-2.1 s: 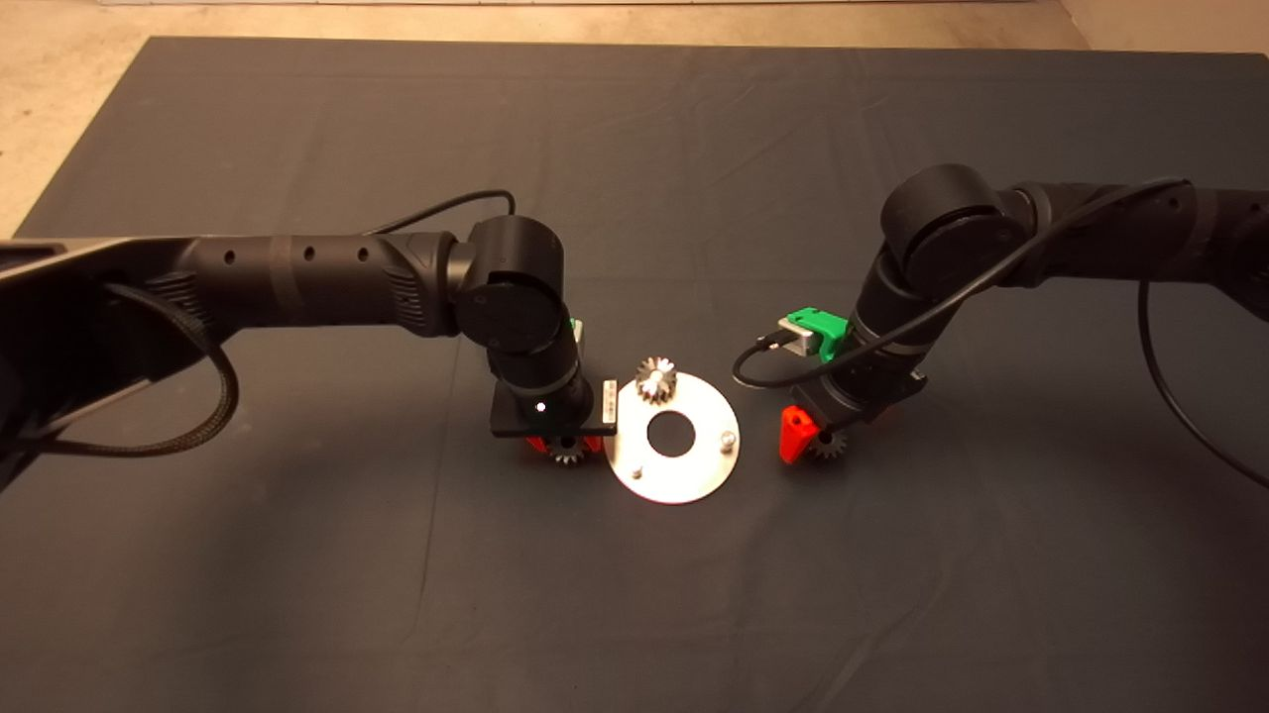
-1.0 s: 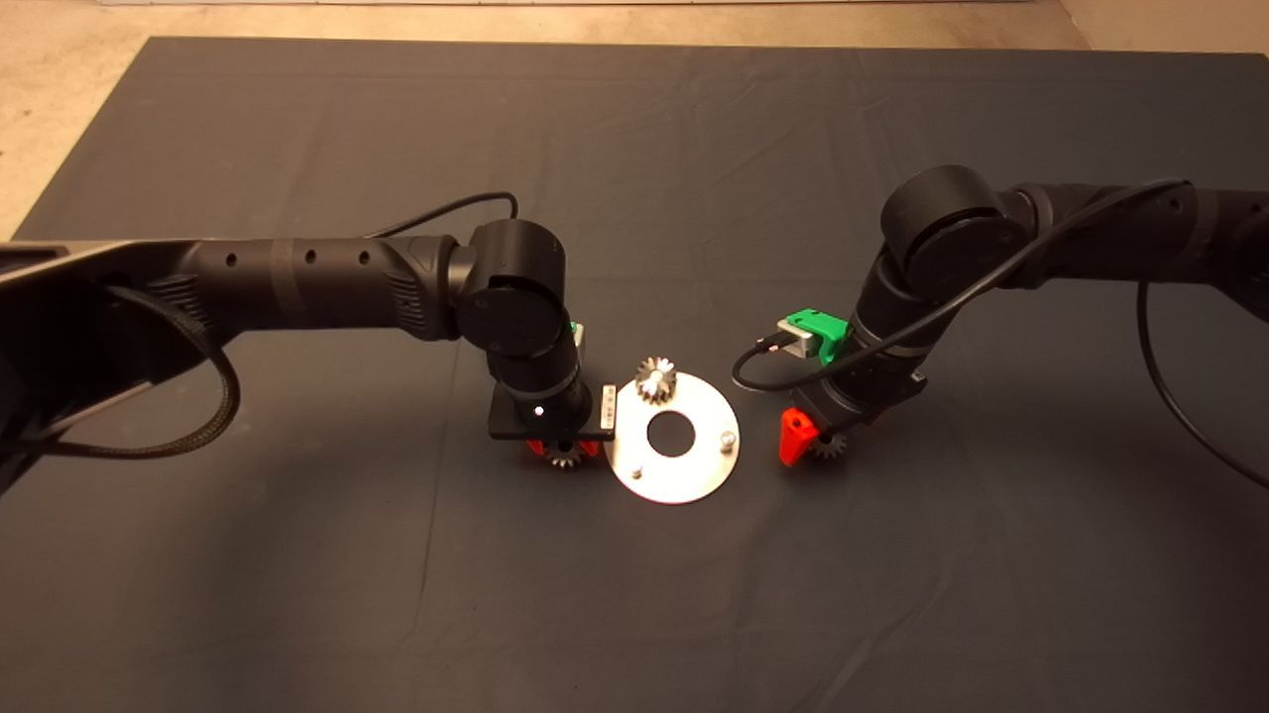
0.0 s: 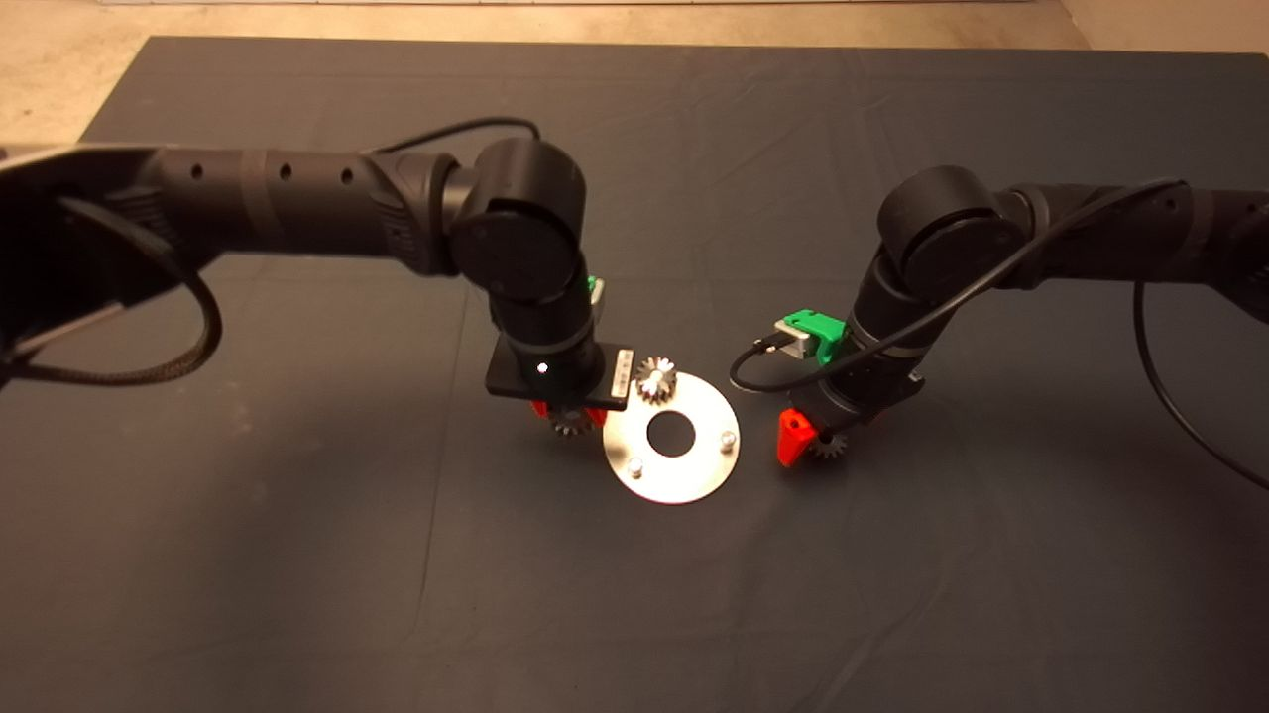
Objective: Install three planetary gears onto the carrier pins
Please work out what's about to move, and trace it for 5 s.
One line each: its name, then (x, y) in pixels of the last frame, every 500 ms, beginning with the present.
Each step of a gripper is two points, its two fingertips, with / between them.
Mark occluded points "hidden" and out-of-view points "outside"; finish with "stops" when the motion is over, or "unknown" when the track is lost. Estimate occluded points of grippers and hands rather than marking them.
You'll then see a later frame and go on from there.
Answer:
silver planetary gear: (569, 416) (611, 456) (609, 456) (607, 452) (610, 450) (620, 452) (630, 455) (638, 458) (637, 462) stops
robot's left gripper: (560, 424)/(588, 426) (597, 453)/(628, 459) (598, 456)/(629, 458) (596, 457)/(627, 456) (597, 452)/(627, 448) (604, 472)/(634, 469) (619, 474)/(649, 471) (629, 458)/(658, 456) (626, 468)/(655, 466) stops

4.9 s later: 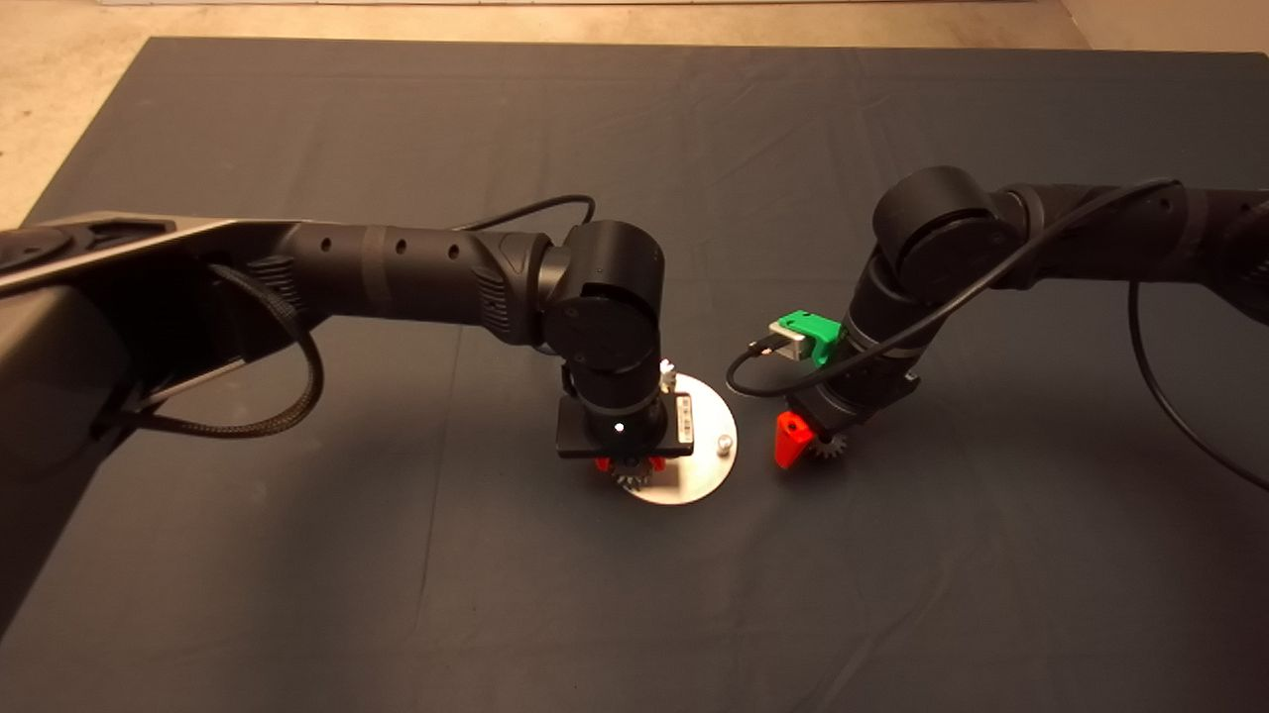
robot's left gripper: (622, 470)/(650, 468) (611, 470)/(642, 467) (602, 470)/(642, 466) (587, 448)/(640, 446) (502, 465)/(566, 464) (400, 493)/(467, 493) (358, 535)/(428, 540) (269, 577)/(345, 580) (229, 595)/(306, 599) (226, 599)/(304, 603) (217, 608)/(296, 614)

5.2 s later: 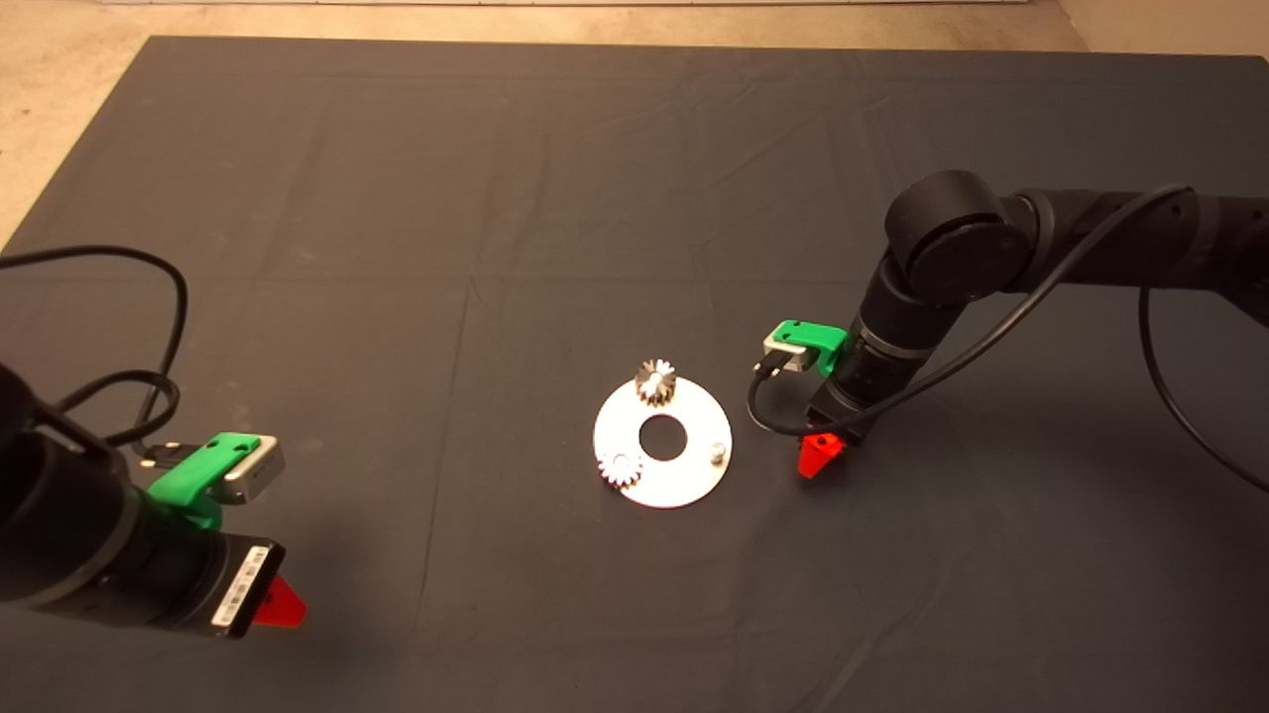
robot's left gripper: (210, 613)/(289, 618) (197, 617)/(277, 622) (171, 641)/(254, 644) (82, 662)/(172, 660) (32, 695)/(127, 690) (24, 699)/(120, 695) (6, 708)/(104, 703) outside/(97, 706) outside stops
robot's right gripper: (810, 466)/(854, 411) (810, 476)/(851, 423) (810, 468)/(847, 421) (810, 461)/(843, 420) (811, 456)/(840, 419) (808, 456)/(835, 421) (803, 463)/(827, 431) stops

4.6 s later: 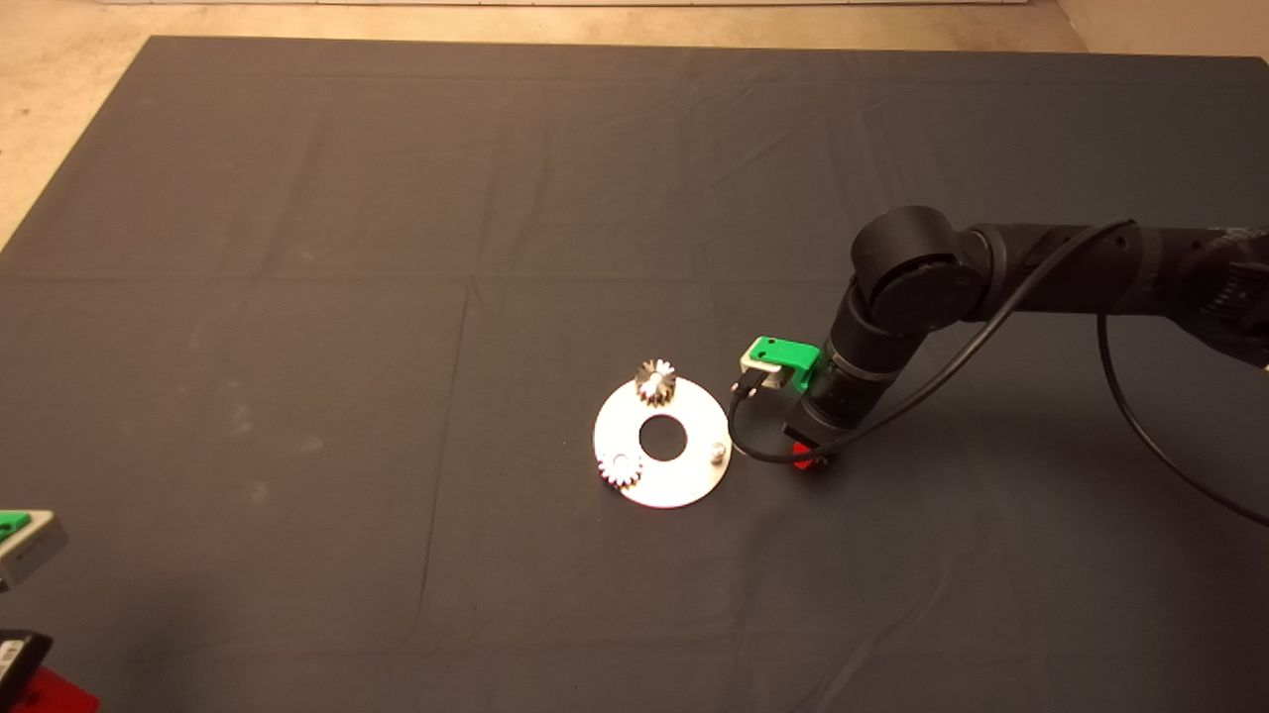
silver planetary gear: (815, 448) (814, 446) (813, 444) (803, 439) (788, 430) (770, 407) (742, 393) (722, 403) (722, 414) (721, 426) (719, 439)
robot's right gripper: (800, 460)/(819, 433) (802, 460)/(818, 432) (803, 459)/(818, 433) (804, 458)/(818, 433) (797, 459)/(811, 435) (770, 417)/(785, 393) (724, 402)/(738, 374) (714, 412)/(726, 381) (715, 421)/(726, 389) (715, 435)/(727, 404) (715, 453)/(726, 422)

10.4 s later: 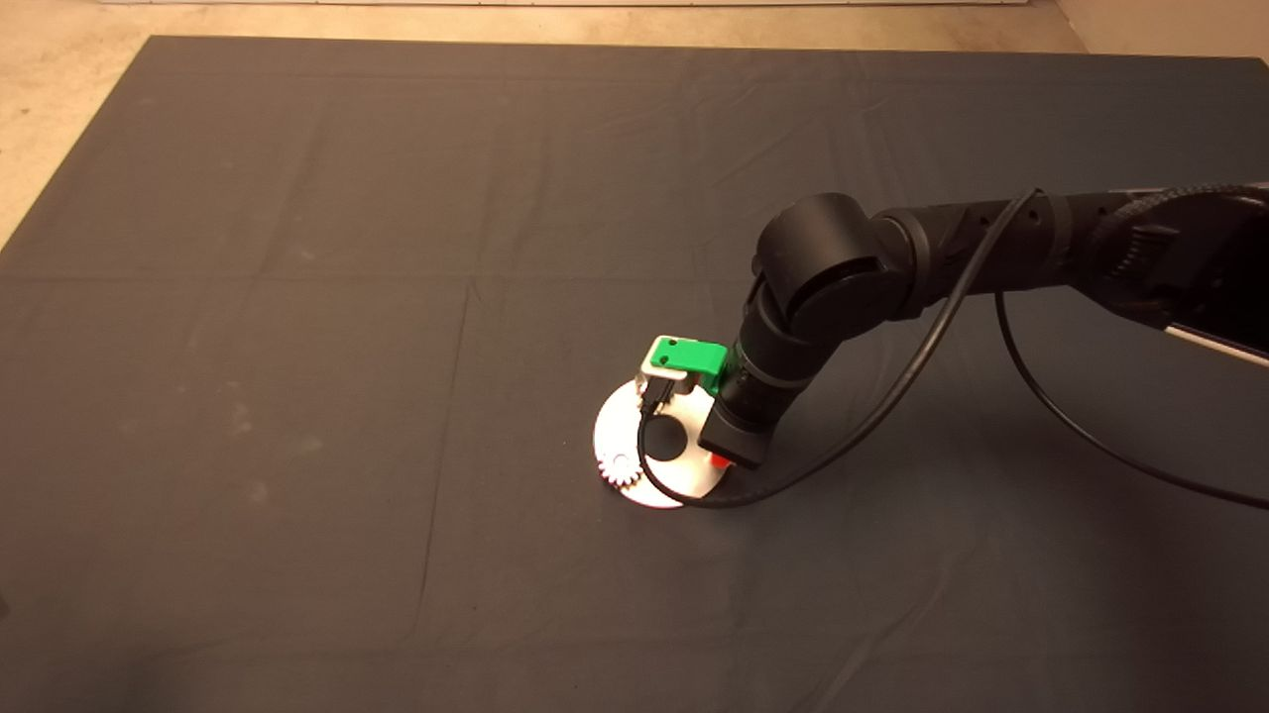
robot's right gripper: (717, 454)/(729, 426) (712, 455)/(724, 427) (709, 456)/(721, 427) (699, 466)/(710, 437) (696, 468)/(708, 438) (696, 468)/(708, 437) (696, 469)/(709, 436) (695, 480)/(712, 435) (761, 436)/(784, 385) (898, 498)/(959, 461) (960, 584)/(1048, 561)

